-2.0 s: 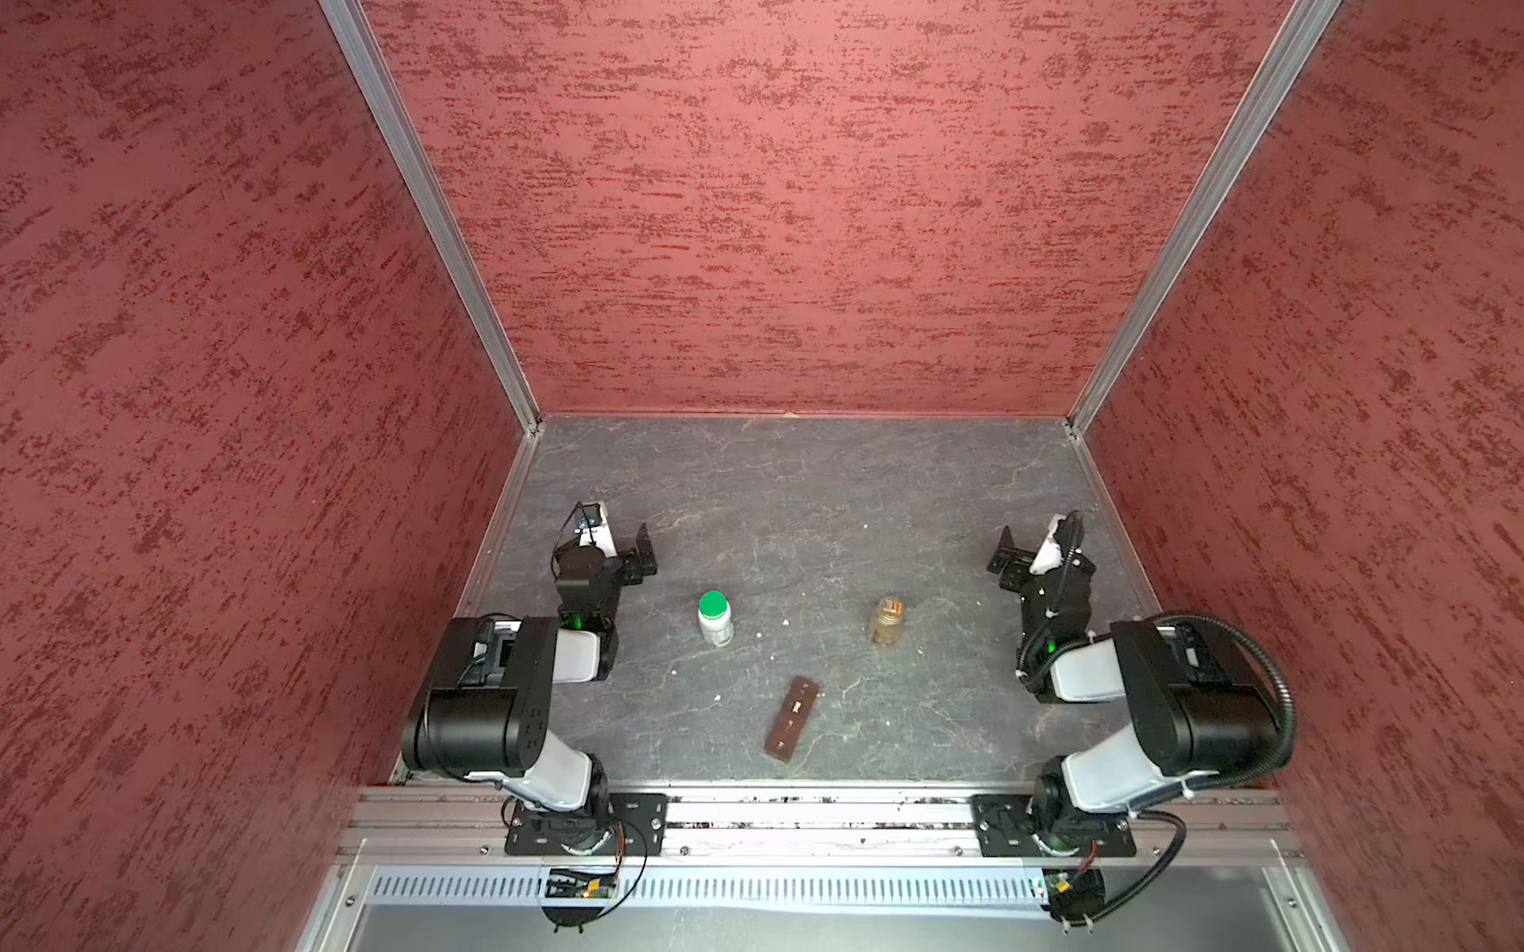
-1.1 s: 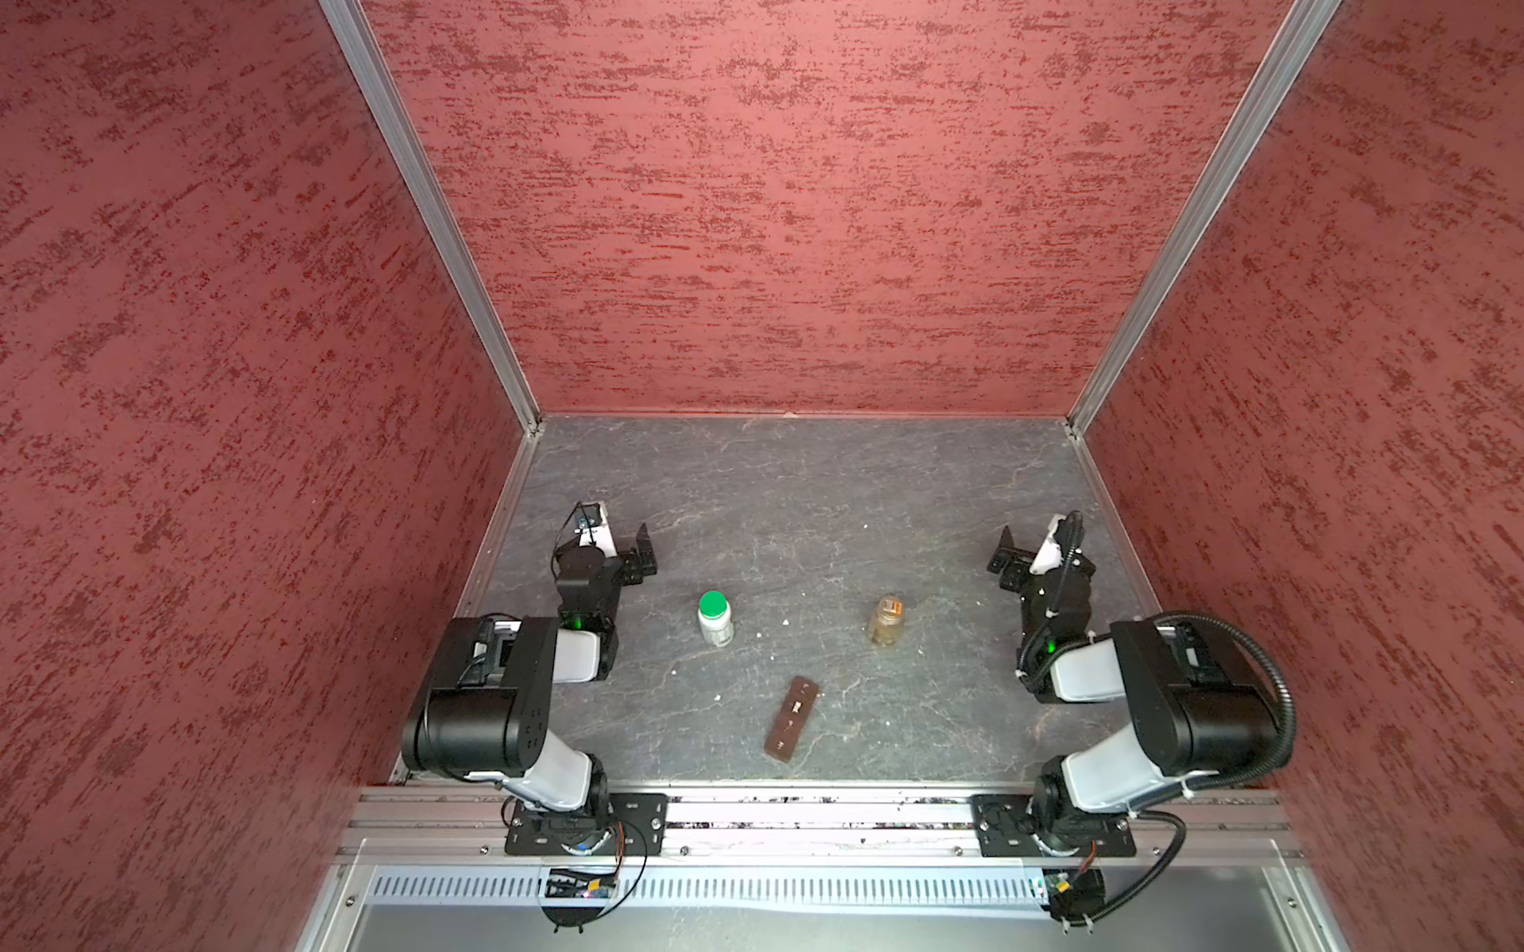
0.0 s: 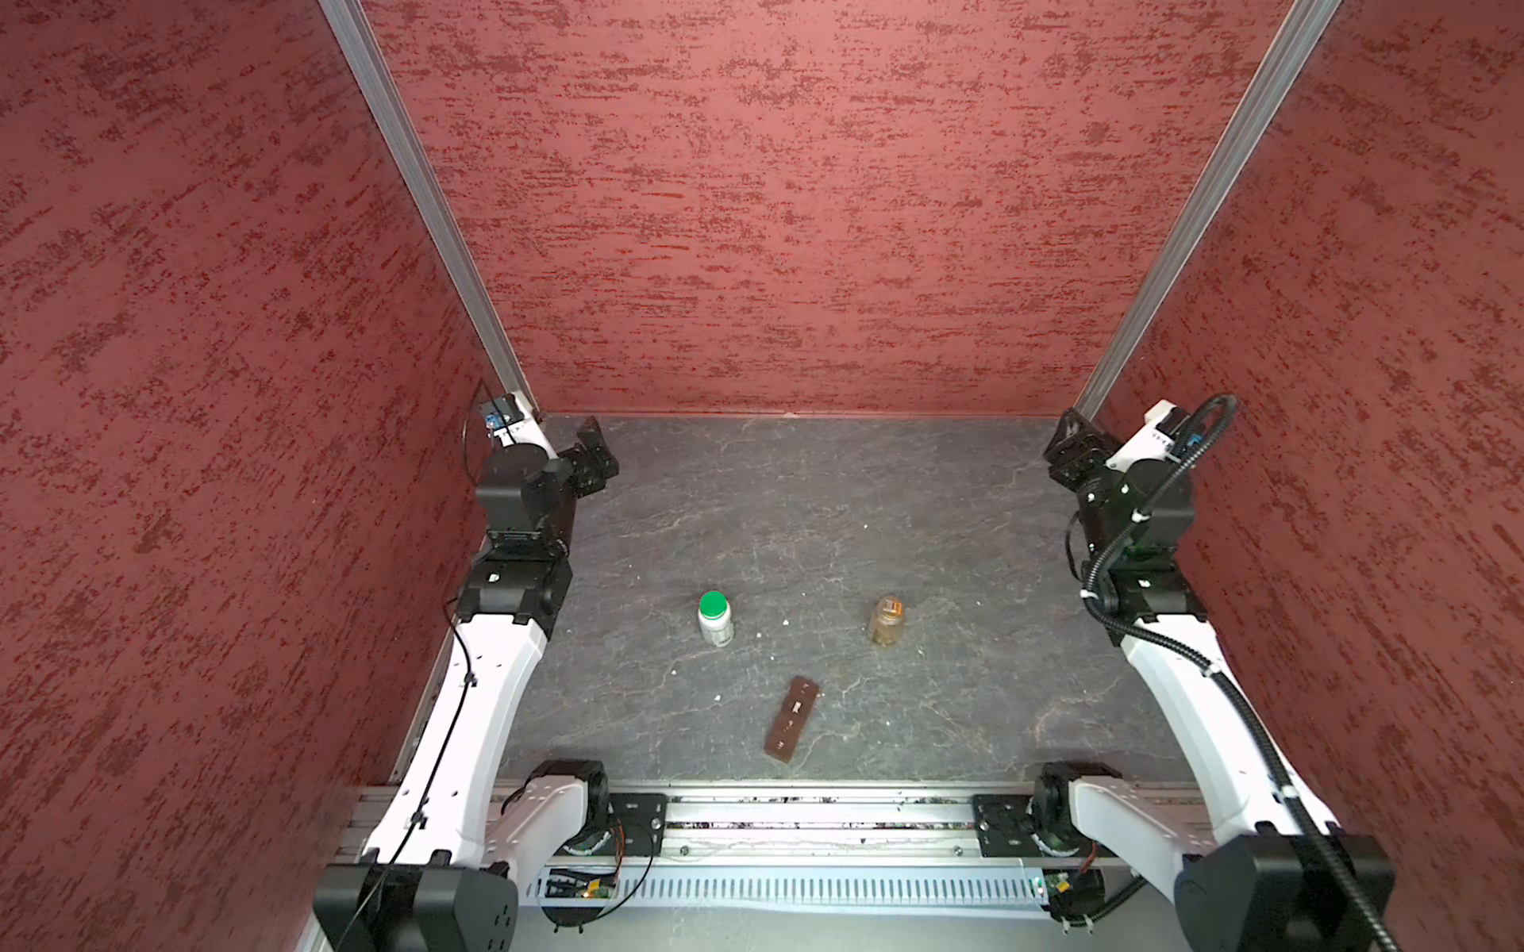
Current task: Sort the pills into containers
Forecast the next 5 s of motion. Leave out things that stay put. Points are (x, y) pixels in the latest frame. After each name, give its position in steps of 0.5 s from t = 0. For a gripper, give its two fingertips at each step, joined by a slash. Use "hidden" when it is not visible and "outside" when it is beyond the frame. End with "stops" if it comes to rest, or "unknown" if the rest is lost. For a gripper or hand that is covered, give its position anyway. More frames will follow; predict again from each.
robot's left gripper: (533, 444)/(592, 423) (596, 535)/(641, 521) (650, 631)/(695, 619) (655, 657)/(701, 645) (644, 668)/(690, 653) stops
robot's right gripper: (1067, 413)/(1099, 435) (914, 499)/(946, 521) (790, 624)/(834, 641) (778, 670)/(822, 688) (776, 681)/(817, 699) (775, 687)/(815, 705) (771, 692)/(812, 706) (776, 709)/(821, 721) (769, 729)/(810, 735) (779, 735)/(807, 739) (780, 737)/(807, 737)

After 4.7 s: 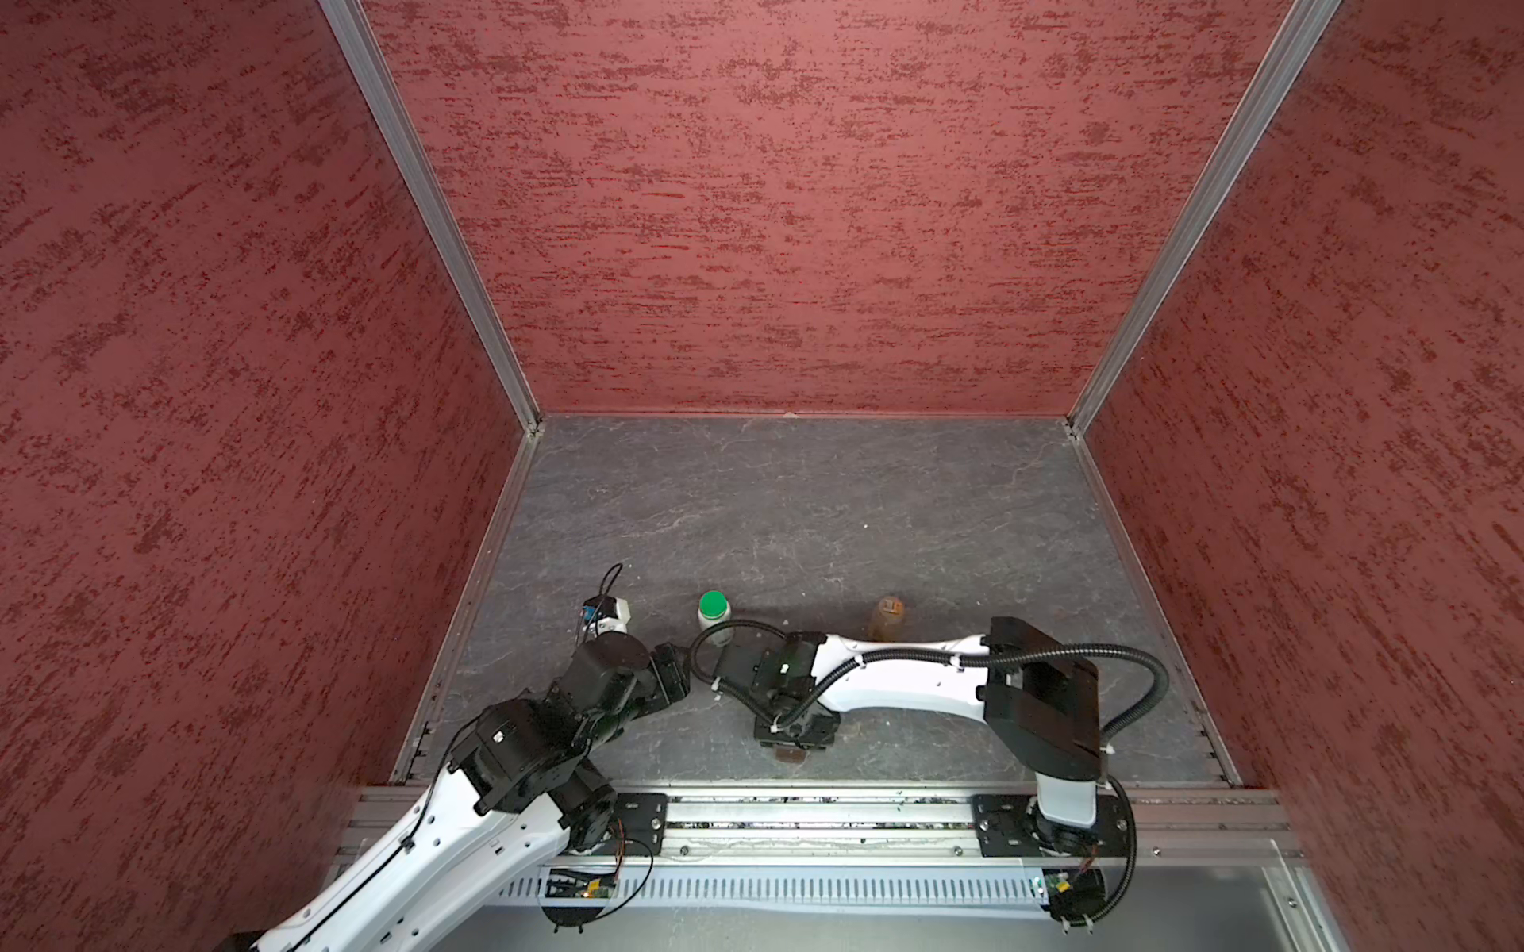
brown pill organizer: (795, 719) hidden hidden hidden (845, 545) stops
robot's left gripper: (643, 671)/(690, 656) (647, 655)/(696, 642) (721, 577)/(759, 565) (796, 533)/(828, 523) (819, 539)/(845, 531) (830, 547)/(849, 541) (839, 540)/(851, 536) (837, 541)/(845, 538) stops
robot's right gripper: (779, 737)/(806, 740) (785, 719)/(811, 718) (826, 612)/(851, 612) (836, 569)/(859, 567) (833, 563)/(855, 561) (832, 563)/(854, 561) (831, 561)/(852, 559) (825, 565)/(856, 564) (824, 571)/(851, 570) (830, 569)/(852, 569) (838, 569)/(862, 567)

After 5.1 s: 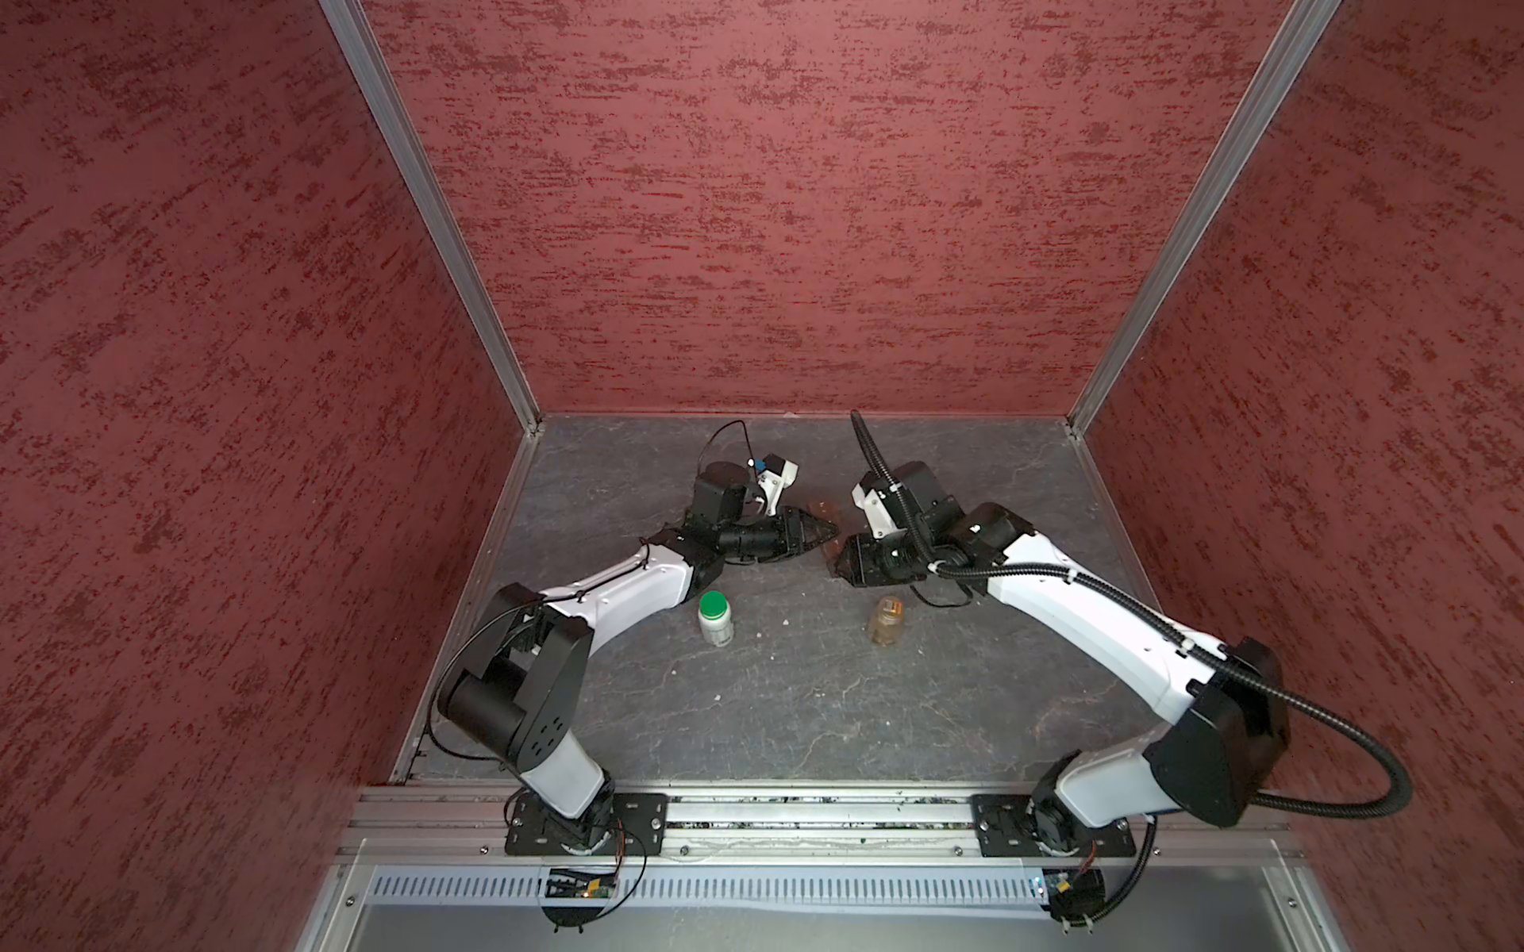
brown pill organizer: (833, 538) (829, 543) (825, 546) (821, 551) (831, 593) (824, 674) (824, 678) (822, 680) (820, 664) stops
robot's left gripper: (829, 534)/(836, 532) (826, 541)/(833, 538) (823, 545)/(830, 542) (823, 543)/(830, 541) (828, 589)/(837, 588) (820, 670)/(831, 669) (820, 679)/(831, 677) (819, 681)/(831, 679) (813, 663)/(824, 661) (813, 662)/(832, 658) (802, 660)/(828, 655)
robot's right gripper: (839, 566)/(864, 564) (861, 556)/(884, 555) (861, 559)/(883, 558) (861, 563)/(882, 562) (879, 527)/(906, 527) (896, 524)/(924, 525) (896, 533)/(925, 534) stops

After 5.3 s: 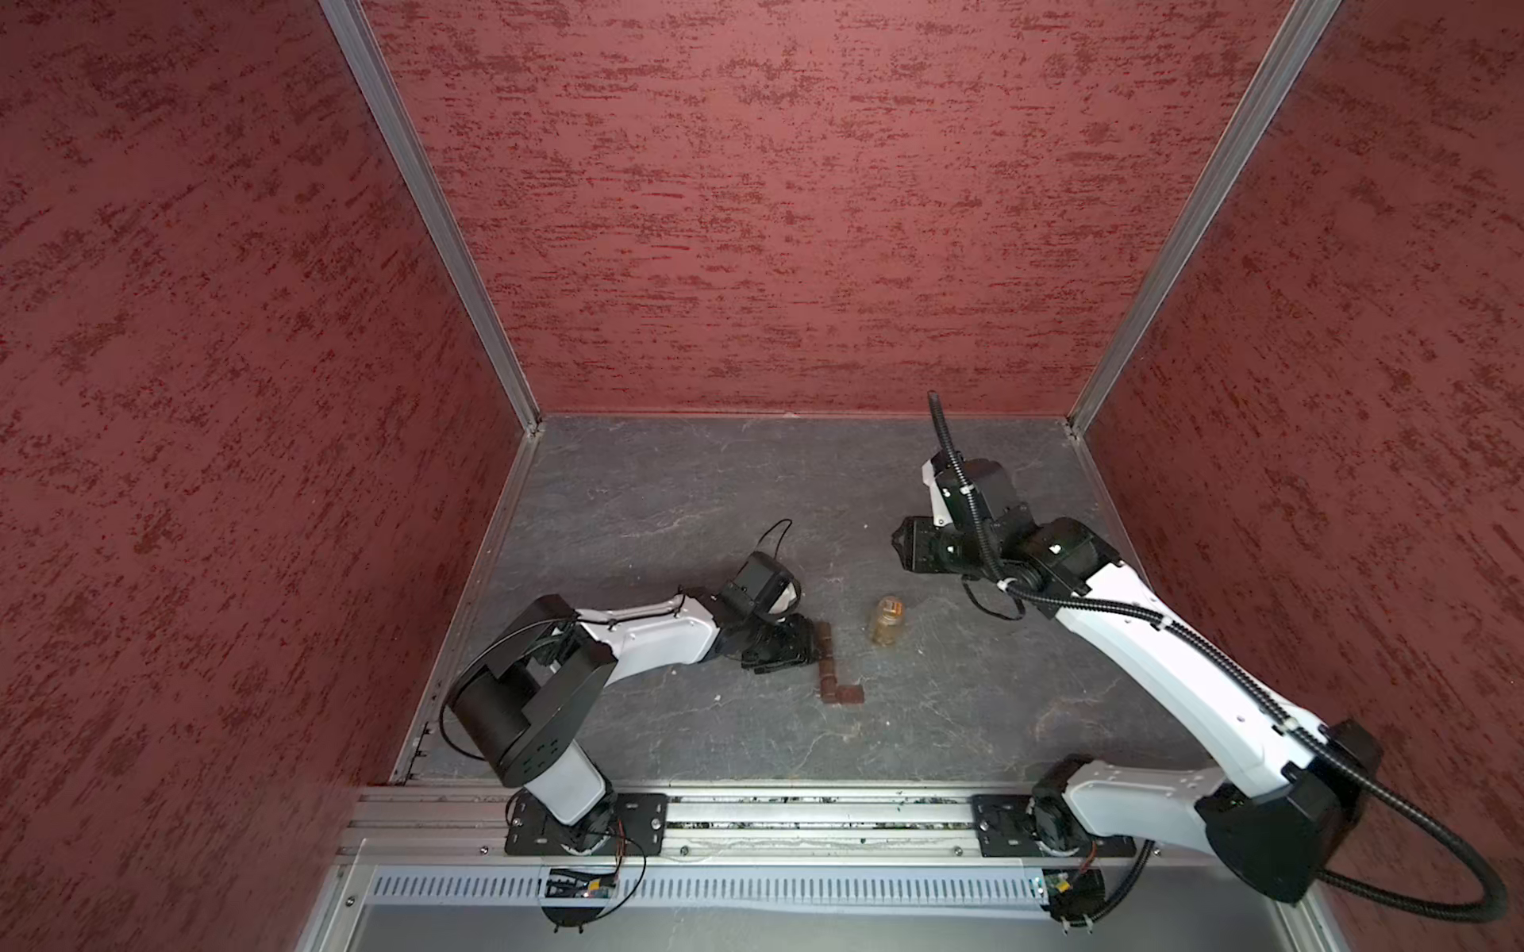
robot's left gripper: (796, 661)/(824, 656) (819, 647)/(846, 644) (811, 655)/(837, 652) (814, 650)/(826, 649) (798, 656)/(825, 652) (769, 570)/(805, 567) (593, 557)/(636, 533) (565, 597)/(609, 564) (559, 608)/(604, 574) stops
robot's right gripper: (896, 538)/(925, 539) (895, 538)/(924, 539) (895, 538)/(924, 539) (895, 538)/(924, 539) (895, 539)/(924, 540) (876, 525)/(905, 527) (701, 592)/(743, 578) (692, 620)/(741, 612) (695, 600)/(744, 605) (695, 601)/(737, 608) (697, 610)/(732, 615)

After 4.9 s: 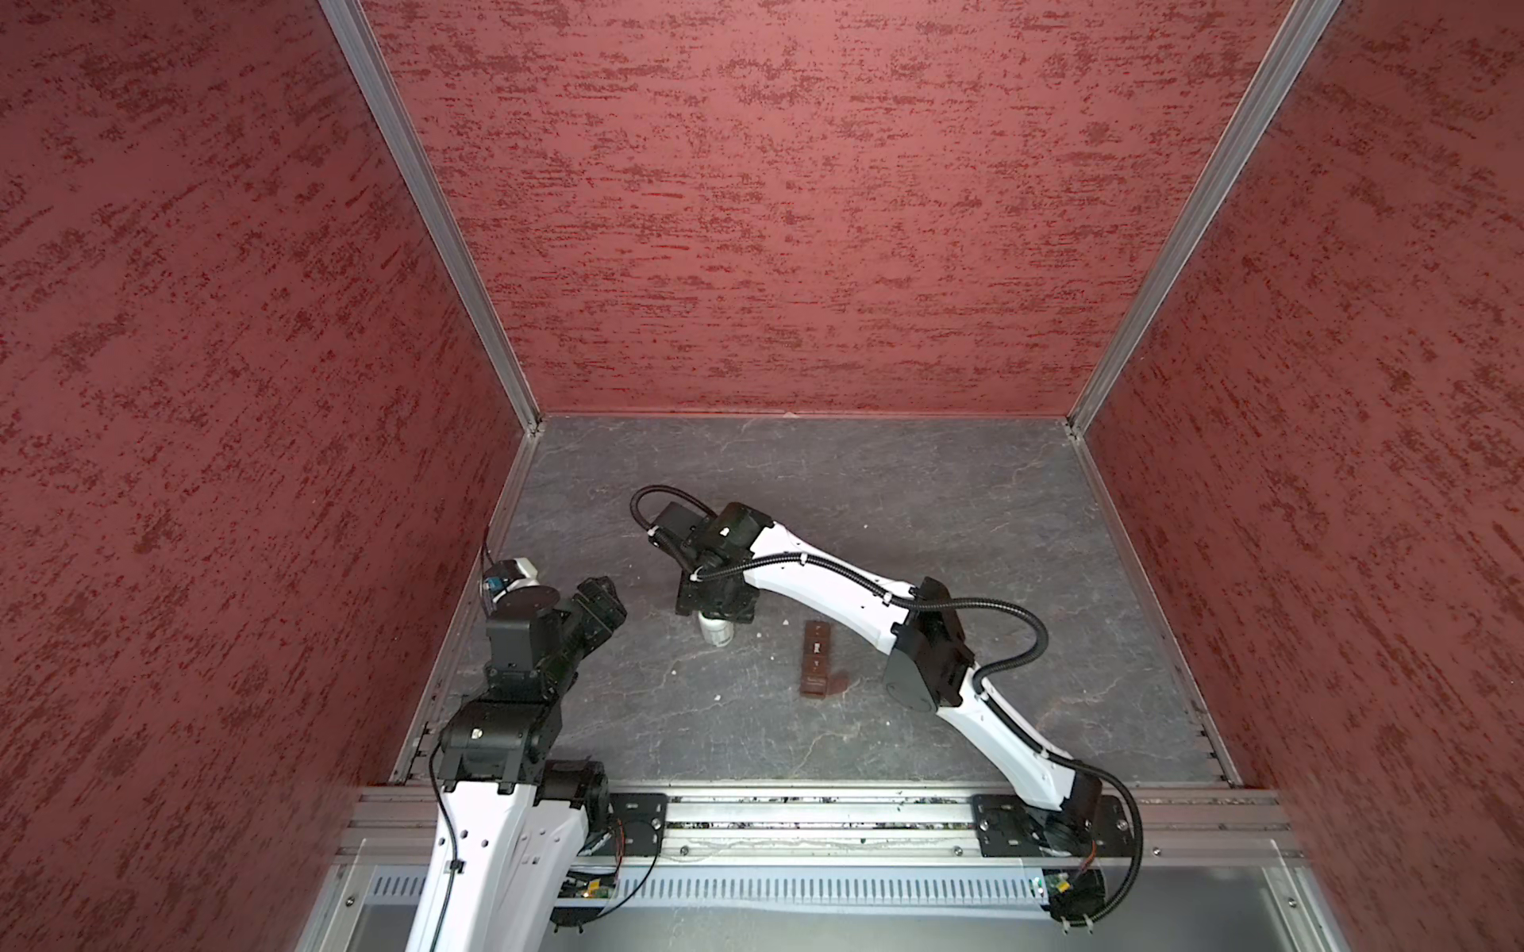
white bottle with green cap: (714, 619) (714, 619) (741, 569) (814, 493) (829, 517) stops
robot's left gripper: (564, 616)/(609, 582) (565, 616)/(610, 582) (615, 577)/(653, 558) (736, 510)/(776, 539) (778, 469)/(806, 517) (805, 491)/(818, 542) (814, 500)/(824, 547) (824, 505)/(832, 545) stops
robot's right gripper: (694, 607)/(733, 613) (702, 612)/(732, 616) (733, 564)/(763, 562) (812, 489)/(835, 486) (827, 514)/(847, 513) (835, 514)/(856, 512) (827, 511)/(846, 509) (823, 513)/(841, 511) (820, 515)/(838, 513) (821, 517)/(839, 515) (826, 501)/(855, 504)

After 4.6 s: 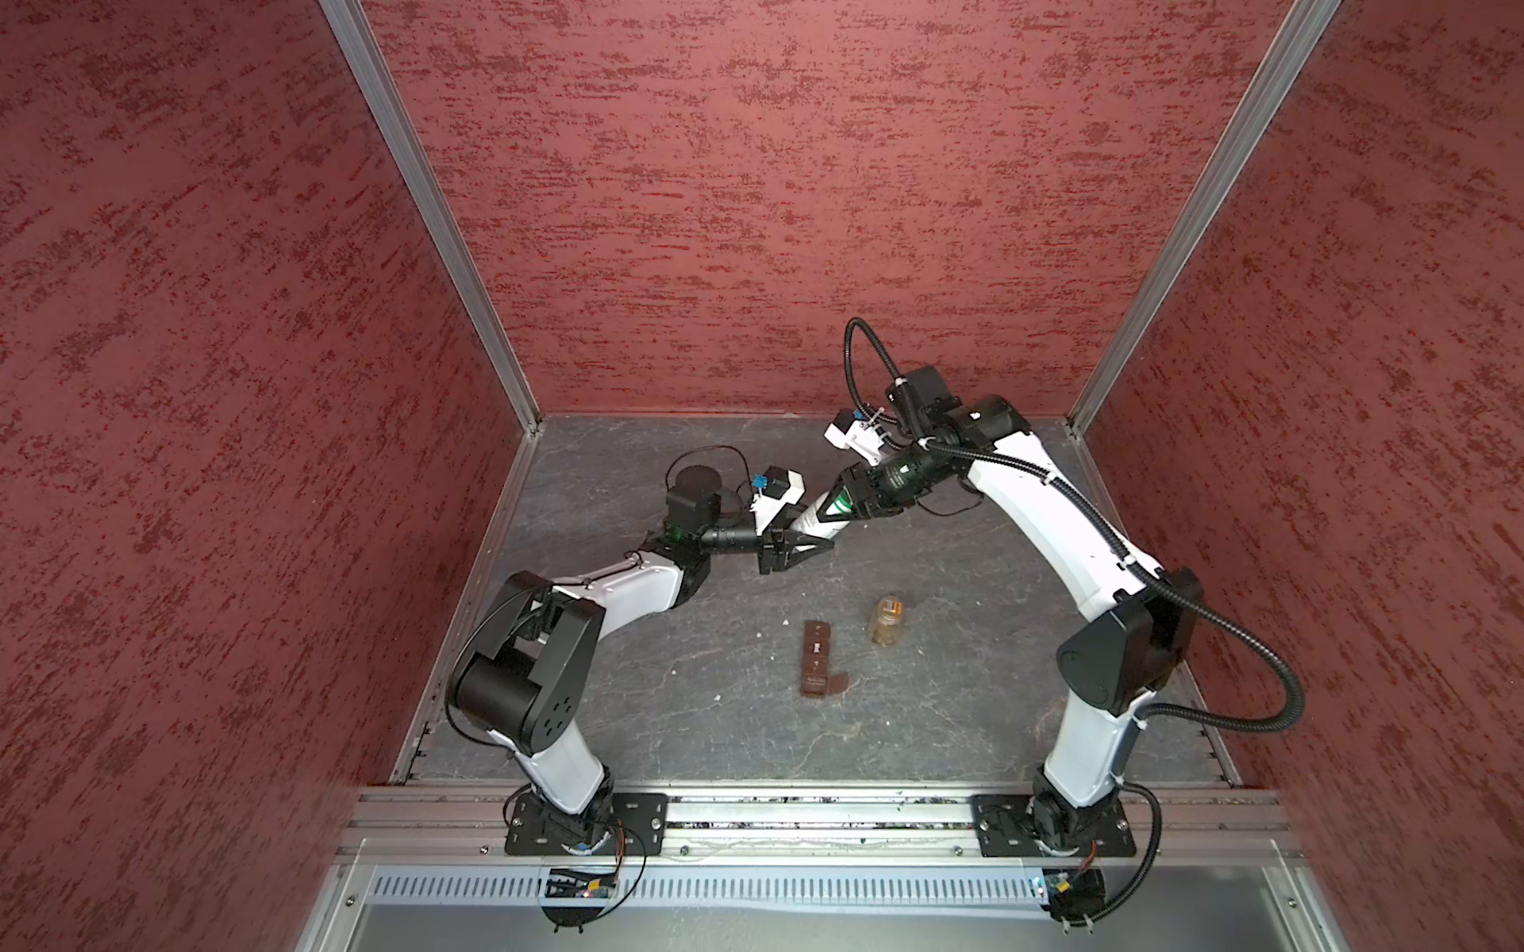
robot's right gripper: (821, 517)/(840, 515) (832, 496)/(862, 502) (846, 489)/(867, 504) (838, 489)/(849, 503) (845, 486)/(851, 493) (844, 486)/(848, 491) (840, 477)/(842, 483) (842, 454)/(844, 462) (838, 489)/(853, 499) (827, 504)/(838, 511) (828, 500)/(835, 505)

